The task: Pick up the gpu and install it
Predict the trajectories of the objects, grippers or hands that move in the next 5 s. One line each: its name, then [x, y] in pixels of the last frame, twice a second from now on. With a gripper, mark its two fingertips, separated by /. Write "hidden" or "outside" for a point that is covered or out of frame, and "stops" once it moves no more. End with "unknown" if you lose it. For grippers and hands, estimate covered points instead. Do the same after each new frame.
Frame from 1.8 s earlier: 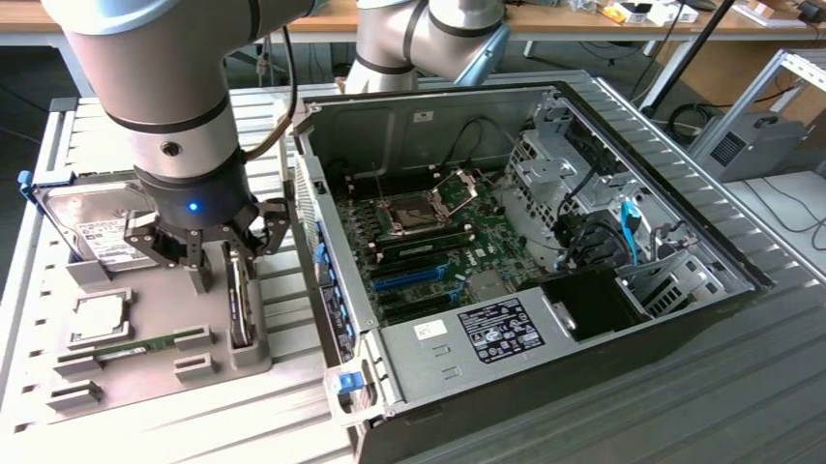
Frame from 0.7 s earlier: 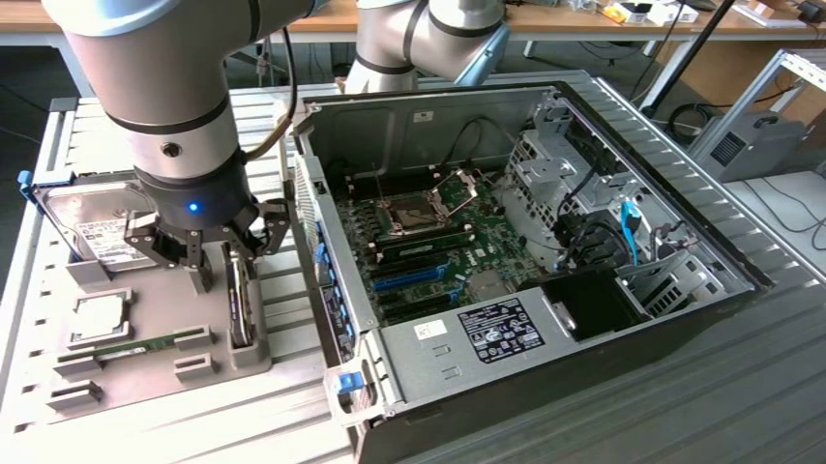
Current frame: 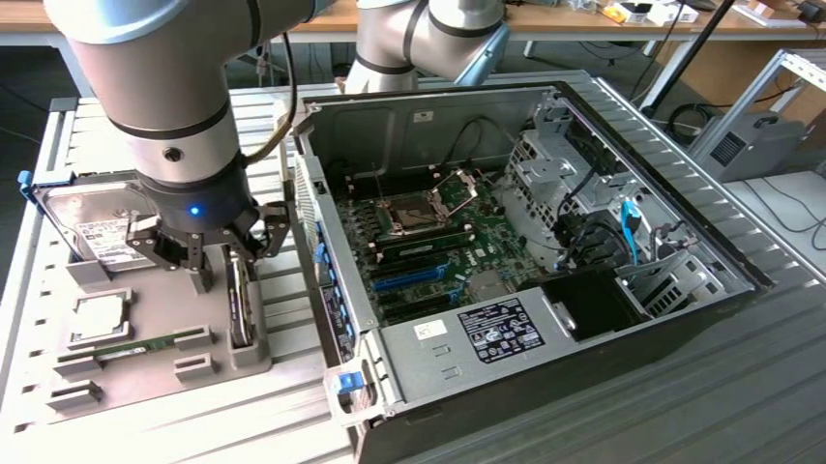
gripper: [250, 272]/[210, 278] [251, 277]/[212, 283] [253, 283]/[214, 289] [253, 283]/[215, 289] [254, 283]/[215, 288] [244, 285]/[226, 288] stops

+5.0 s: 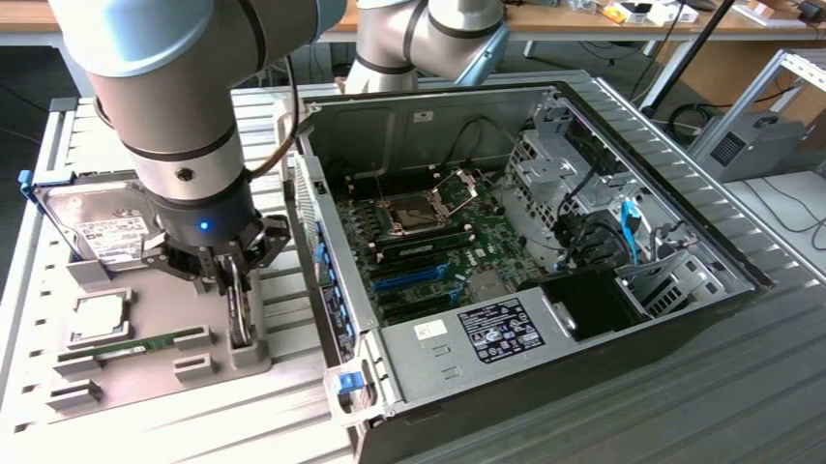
graphics card: [239, 298] [237, 294] [235, 289] [234, 284] [230, 274] [224, 261] [220, 249] [214, 233] [212, 224] [209, 215] [206, 204]
gripper: [242, 283]/[226, 286] [241, 278]/[224, 281] [239, 273]/[223, 276] [238, 266]/[221, 270] [236, 259]/[218, 262] [232, 244]/[213, 247] [227, 229]/[208, 232] [223, 213]/[203, 216] [220, 204]/[200, 206] [218, 195]/[197, 198] [215, 184]/[193, 187]

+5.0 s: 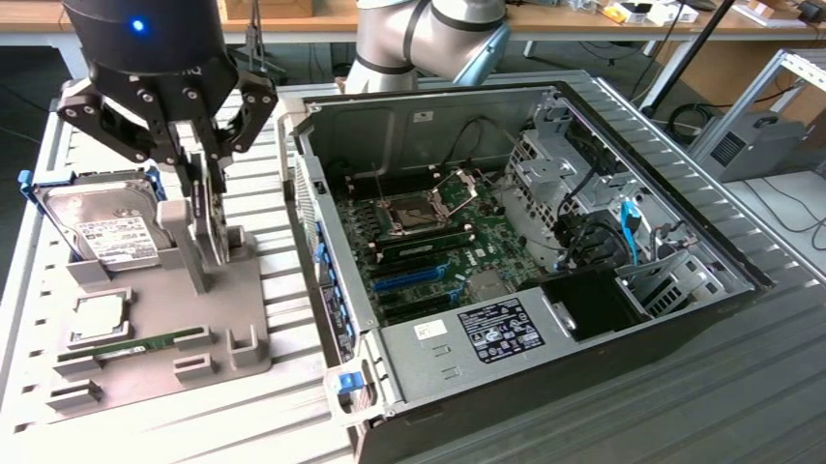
graphics card: [206, 204] [203, 191] [201, 181] [200, 174] [200, 168] [199, 162] [203, 157] [227, 153] [251, 150] [275, 147] [295, 145]
gripper: [215, 184]/[193, 187] [212, 171]/[189, 174] [207, 156]/[184, 158] [205, 145]/[180, 147] [202, 137]/[178, 140] [203, 137]/[178, 139] [212, 136]/[187, 138] [233, 134]/[209, 136] [248, 132]/[225, 135] [275, 130]/[252, 132] [300, 127]/[279, 129]

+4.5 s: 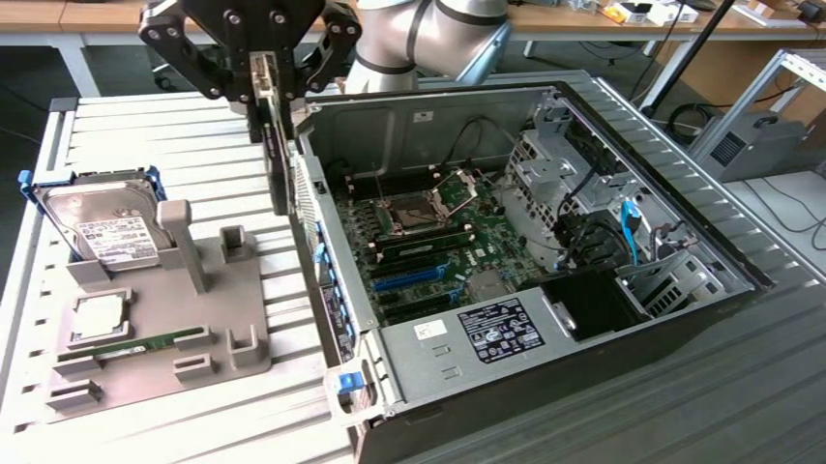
graphics card: [275, 147] [295, 145] [316, 143] [336, 141] [356, 139] [382, 135] [404, 132] [421, 129] [438, 126] [452, 124] [467, 123]
gripper: [275, 130]/[252, 132] [300, 127]/[279, 129] [317, 125]/[296, 127] [338, 123]/[317, 125] [356, 121]/[336, 123] [377, 119]/[358, 121] [406, 116]/[387, 118] [423, 115]/[405, 116] [439, 113]/[422, 114] [455, 111]/[438, 113] [474, 109]/[457, 111]

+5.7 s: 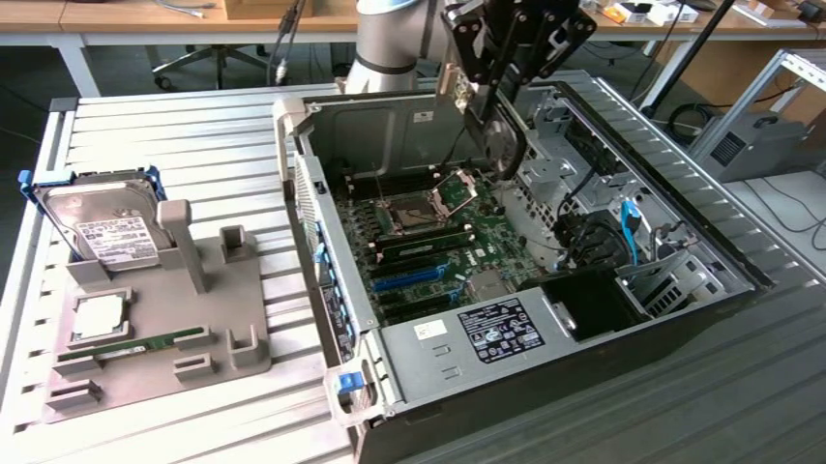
graphics card: [488, 120] [502, 118] [516, 116] [530, 114] [543, 112] [554, 111] [560, 110] stops
gripper: [497, 107]/[480, 109] [514, 106]/[498, 107] [528, 104]/[512, 106] [542, 103]/[528, 104] [555, 101]/[541, 103] [568, 100]/[554, 101] [576, 99]/[562, 101] stops

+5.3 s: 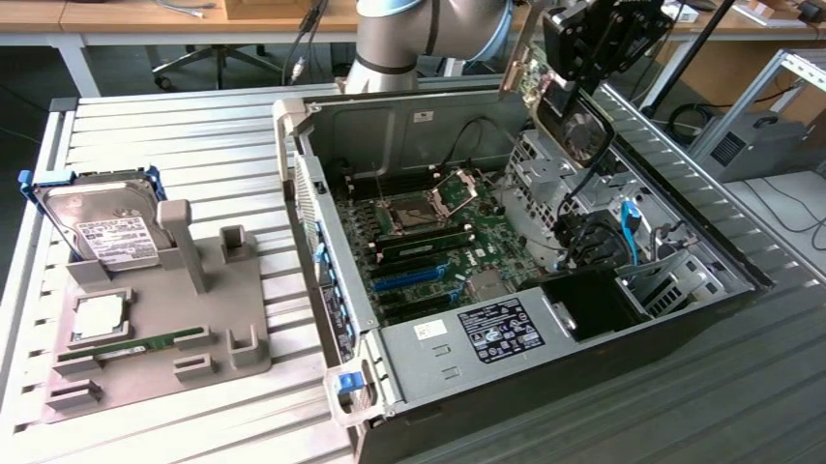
graphics card: [563, 110] [561, 109] [559, 108] [556, 108] [554, 108] [551, 108] [549, 108] [547, 109] stops

